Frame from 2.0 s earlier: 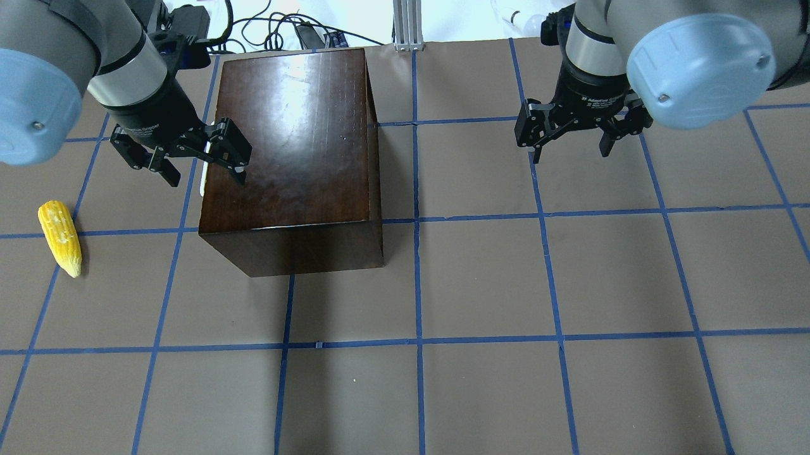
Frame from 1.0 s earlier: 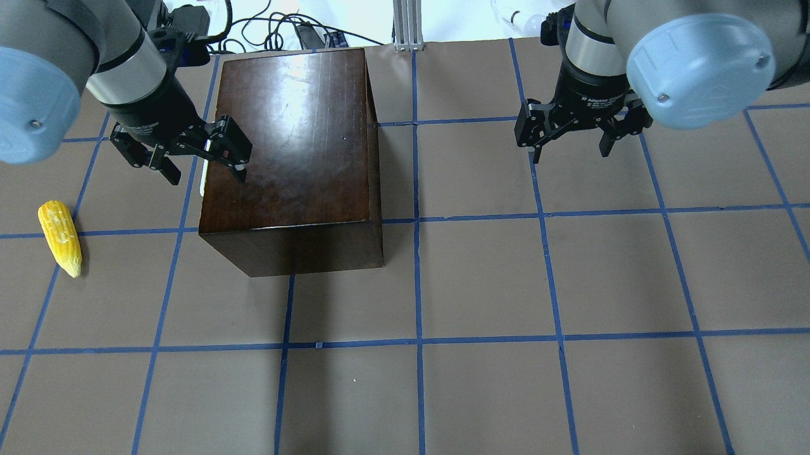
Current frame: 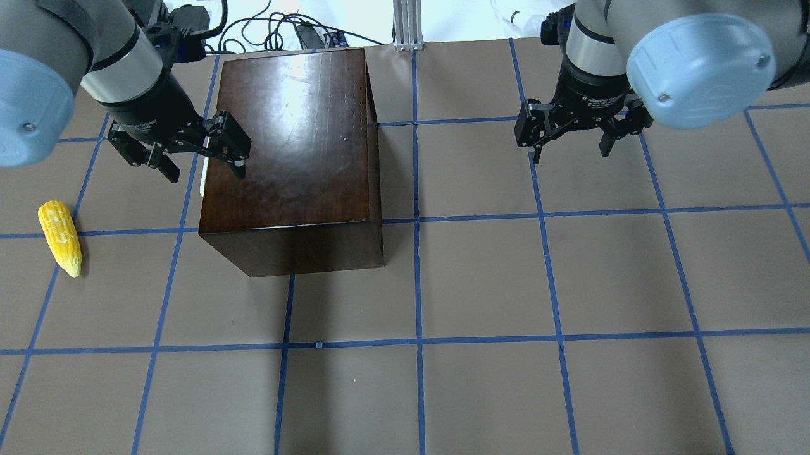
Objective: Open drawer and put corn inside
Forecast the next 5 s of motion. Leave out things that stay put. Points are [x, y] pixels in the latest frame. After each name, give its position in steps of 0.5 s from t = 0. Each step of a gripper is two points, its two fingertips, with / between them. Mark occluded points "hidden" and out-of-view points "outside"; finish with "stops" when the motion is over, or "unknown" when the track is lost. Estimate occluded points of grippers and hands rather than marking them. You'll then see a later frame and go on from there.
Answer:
robot's left gripper: [182, 178]/[243, 174] [180, 173]/[241, 166] [159, 163]/[220, 155] [109, 154]/[166, 146] [97, 160]/[148, 152] [128, 161]/[173, 151] [153, 167]/[193, 155] [170, 167]/[207, 154] [184, 172]/[218, 158] stops

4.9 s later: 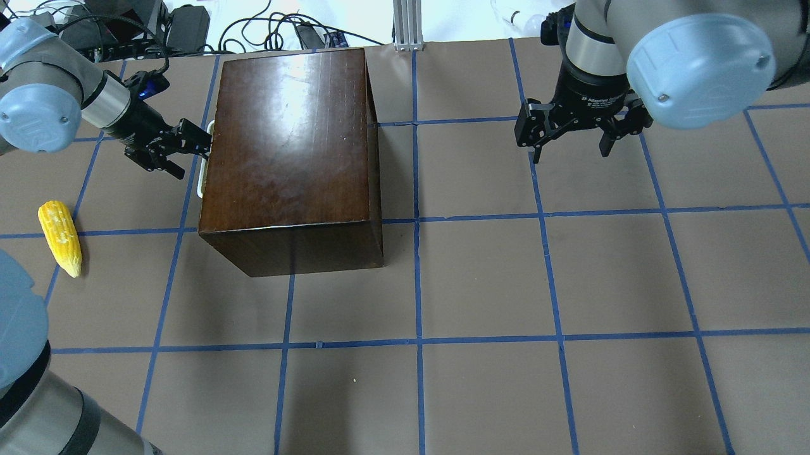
light wooden drawer with dark front: [280, 163] [274, 163] [267, 164] [261, 164] [252, 164] [240, 166] [233, 166] [228, 167] [221, 167] [215, 168] [213, 168]
robot's left gripper: [185, 175]/[219, 163] [175, 177]/[210, 168] [167, 170]/[202, 161] [160, 170]/[195, 162] [152, 172]/[186, 164] [137, 175]/[171, 168] [131, 174]/[166, 167] [127, 174]/[161, 168] [118, 175]/[152, 169] [110, 177]/[144, 171] [93, 168]/[128, 162]

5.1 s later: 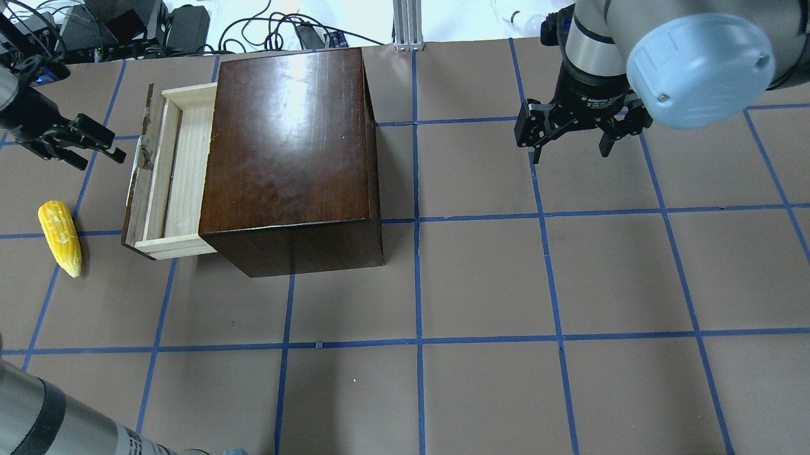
yellow corn cob: [61, 236] [61, 236] [61, 236] [61, 236] [61, 236] [61, 237] [57, 235] [47, 227] [21, 194] [24, 166] [73, 158]
robot's left gripper: [85, 166]/[121, 159] [20, 169]/[60, 158] outside/[43, 178] [15, 212]/[57, 194] [27, 229]/[68, 212] [37, 240]/[78, 222] [50, 239]/[74, 228] [43, 224]/[55, 219] [7, 192]/[20, 186] [11, 154]/[25, 150] [53, 129]/[69, 127]

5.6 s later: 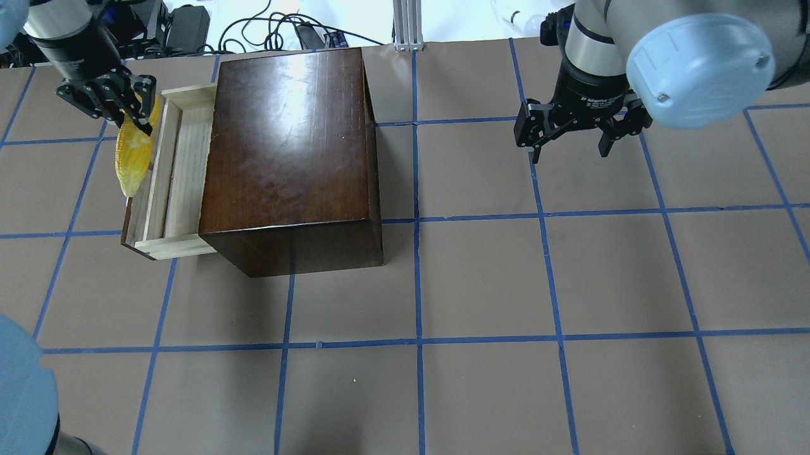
yellow corn cob: [135, 148] [158, 155] [178, 155] [194, 158] [197, 162] [190, 158] stops
robot's left gripper: [132, 135]/[148, 134] [156, 152]/[170, 151] [177, 147]/[190, 146] [194, 146]/[206, 145] [188, 151]/[215, 149] [167, 142]/[213, 139] [150, 131]/[199, 127] [150, 126]/[204, 121] [189, 135]/[246, 133] [192, 156]/[252, 155] [185, 171]/[246, 171]

